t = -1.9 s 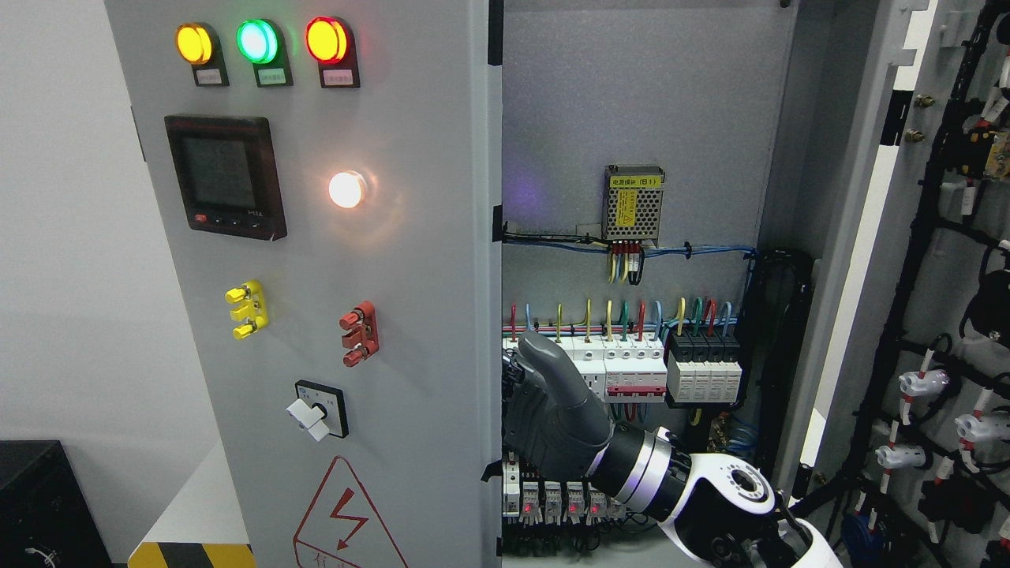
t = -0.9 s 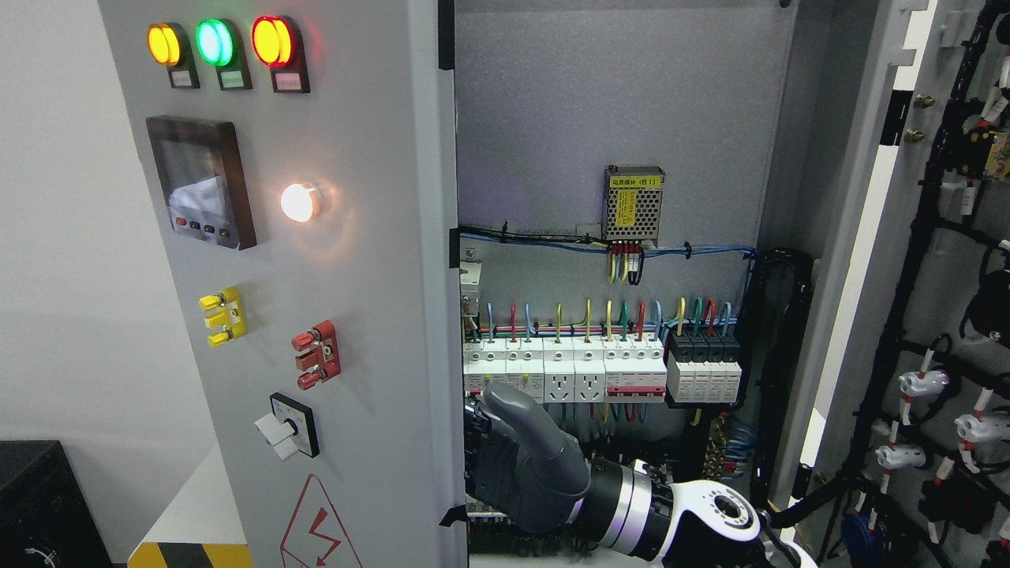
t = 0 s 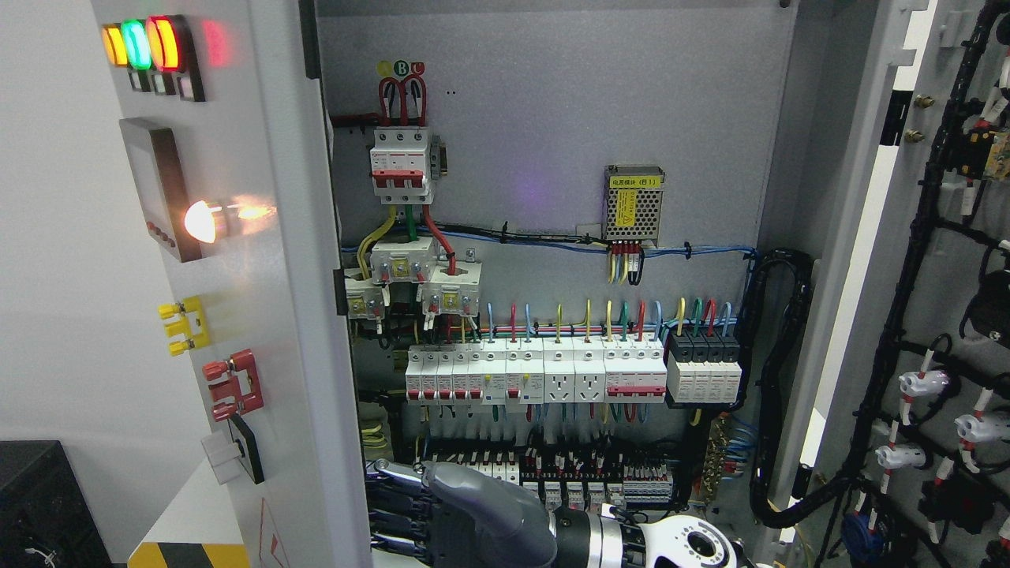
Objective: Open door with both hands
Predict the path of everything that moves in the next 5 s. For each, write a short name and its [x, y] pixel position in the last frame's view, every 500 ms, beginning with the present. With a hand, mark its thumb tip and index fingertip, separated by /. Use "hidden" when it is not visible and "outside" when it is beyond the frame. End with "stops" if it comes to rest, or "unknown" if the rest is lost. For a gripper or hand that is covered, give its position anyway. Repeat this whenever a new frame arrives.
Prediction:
grey cabinet door with indicator lamps and meter: [249, 271] [218, 271] [180, 271] [158, 271] [136, 271] [120, 275] [112, 285] [109, 291] stops
right robot hand: [426, 472]/[360, 465] [391, 505]/[303, 503] [357, 538]/[256, 544] outside outside outside outside outside outside [309, 522]/[204, 529] [407, 480]/[296, 475]

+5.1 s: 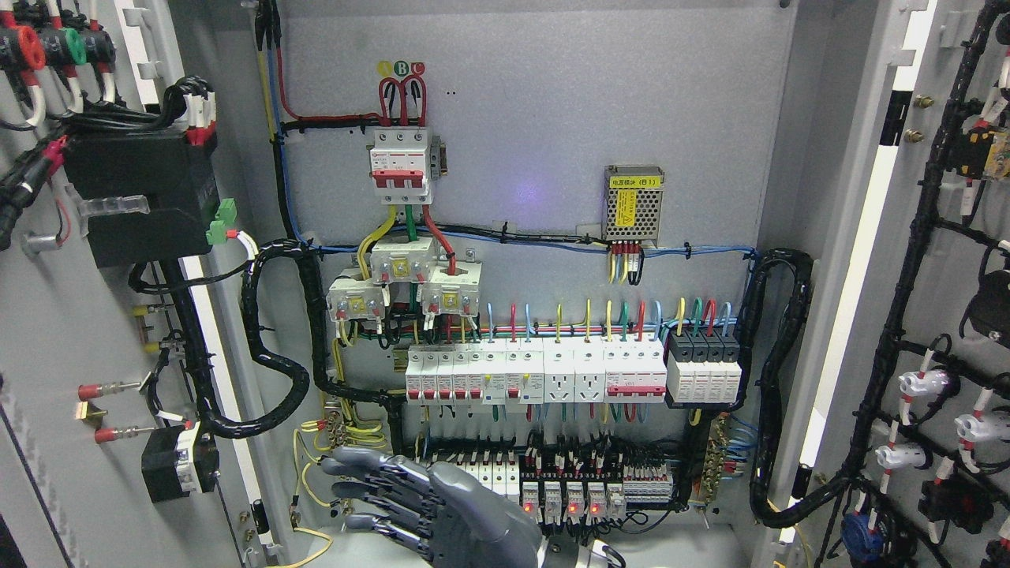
left robot hand: outside outside outside outside outside outside outside outside outside [431, 555]/[442, 519] [317, 546]/[336, 499]
right robot hand: [432, 469]/[320, 461] [486, 474]/[397, 460] [552, 487]/[481, 467] [616, 500]/[550, 478] [681, 513]/[619, 489] [740, 520]/[684, 495] [792, 519]/[741, 495] [844, 518]/[798, 495] [873, 530]/[828, 506] [913, 524]/[871, 497] [968, 513]/[927, 483]

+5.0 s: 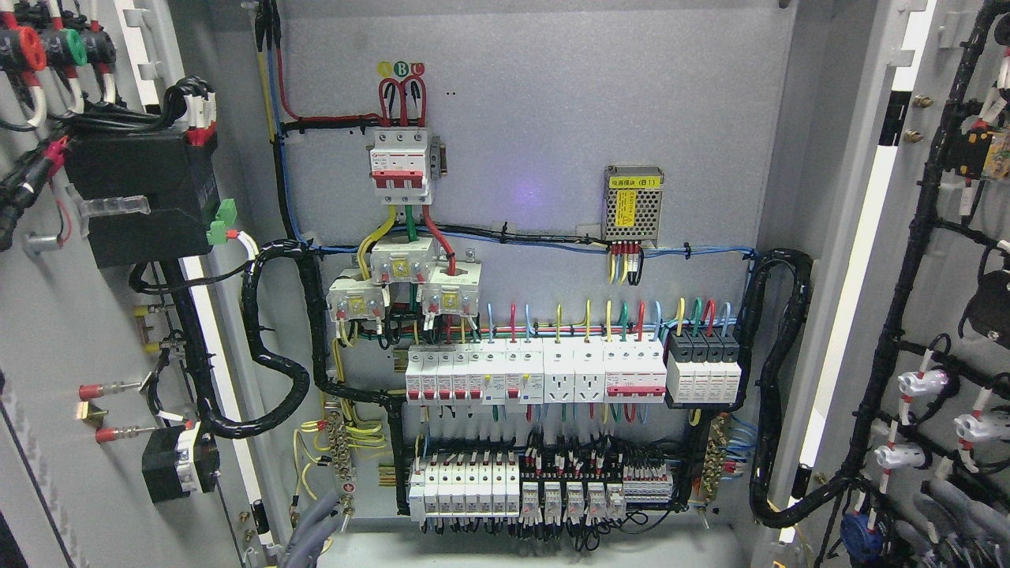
grey cabinet door with indicator lamps and meter: [107, 293] [106, 298] [104, 302] [103, 307] [102, 309] stops
left robot hand: [316, 546]/[335, 499] [231, 542]/[235, 499] [146, 537]/[135, 500] [29, 543]/[25, 529] outside outside outside outside outside outside outside

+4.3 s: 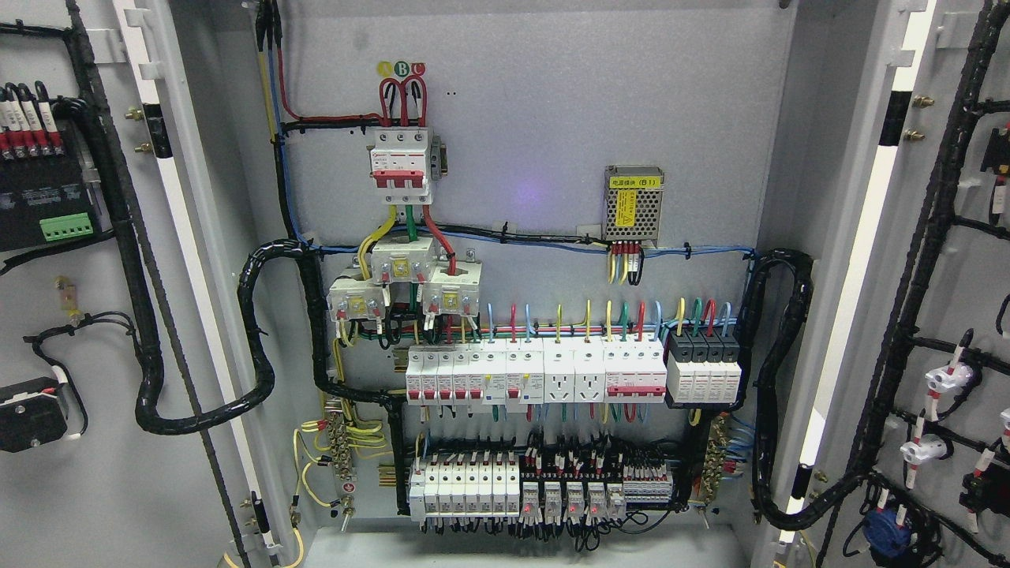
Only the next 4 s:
robot's left hand: outside outside [65, 499] outside outside outside outside outside outside

